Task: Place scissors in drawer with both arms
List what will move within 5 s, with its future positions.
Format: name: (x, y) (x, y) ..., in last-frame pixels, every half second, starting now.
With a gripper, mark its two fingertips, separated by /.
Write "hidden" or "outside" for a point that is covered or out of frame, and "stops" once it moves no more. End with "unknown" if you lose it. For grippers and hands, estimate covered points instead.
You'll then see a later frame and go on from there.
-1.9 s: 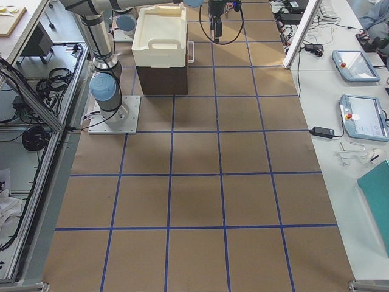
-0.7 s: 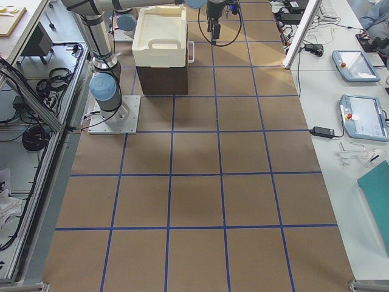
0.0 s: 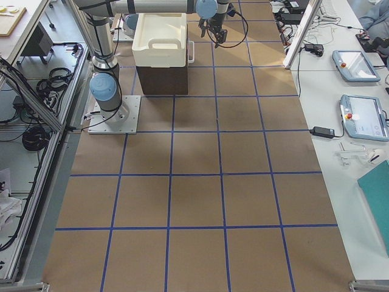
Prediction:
robot's left gripper: outside outside outside (231, 2)/(219, 4) (235, 6)/(223, 7) (234, 9)/(223, 10) (233, 10)/(222, 11) (231, 11)/(224, 12) (230, 11)/(226, 12) (230, 9)/(226, 9) (229, 2)/(224, 2)
robot's right gripper: (203, 37)/(215, 47) (198, 41)/(212, 48) (196, 44)/(211, 49) (191, 47)/(206, 50) (192, 50)/(205, 53) (192, 52)/(206, 55) (192, 53)/(206, 56) (192, 54)/(206, 57) (193, 54)/(206, 57) (196, 54)/(210, 56) (199, 54)/(213, 55)

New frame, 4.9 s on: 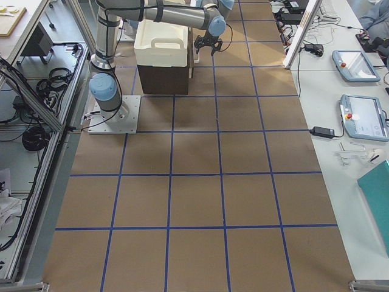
wooden drawer with white handle: (177, 54) (180, 54) (183, 54) (187, 54) (191, 54) (195, 54) (198, 55) (201, 55) stops
robot's left gripper: (229, 4)/(225, 5) outside stops
robot's right gripper: (198, 54)/(212, 55) (201, 54)/(215, 55) (204, 54)/(218, 54) (208, 54)/(222, 55) (212, 55)/(226, 55) (215, 55)/(229, 55) (218, 55)/(232, 55) (220, 55)/(234, 55) (222, 55)/(236, 54) (223, 56)/(237, 56) (223, 50)/(238, 50)

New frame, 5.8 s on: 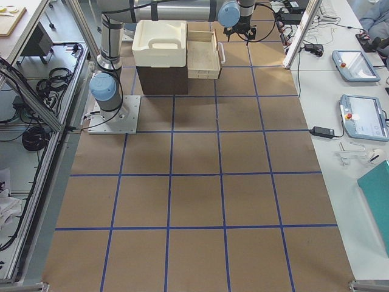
orange-handled scissors: hidden hidden hidden (209, 28) (204, 36) (201, 44) (200, 50) stops
robot's left gripper: (228, 4)/(223, 4) (225, 10)/(220, 11) (217, 21)/(211, 21) (207, 33)/(201, 33) (203, 39)/(197, 39) (204, 44)/(198, 44) (206, 44)/(198, 44) (213, 32)/(199, 36) (219, 11)/(210, 18) outside/(215, 1) outside
robot's right gripper: (229, 40)/(246, 45) (223, 36)/(237, 44) (219, 31)/(229, 41) (217, 29)/(222, 40) (216, 30)/(219, 42) stops

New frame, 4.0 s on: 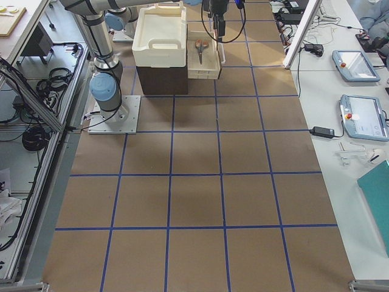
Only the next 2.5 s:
robot's left gripper: (220, 10)/(211, 18) outside/(215, 0) outside outside stops
robot's right gripper: (216, 30)/(219, 42) (216, 29)/(219, 41) (215, 29)/(219, 41) (214, 28)/(218, 39) (213, 26)/(217, 38) (209, 27)/(212, 38)

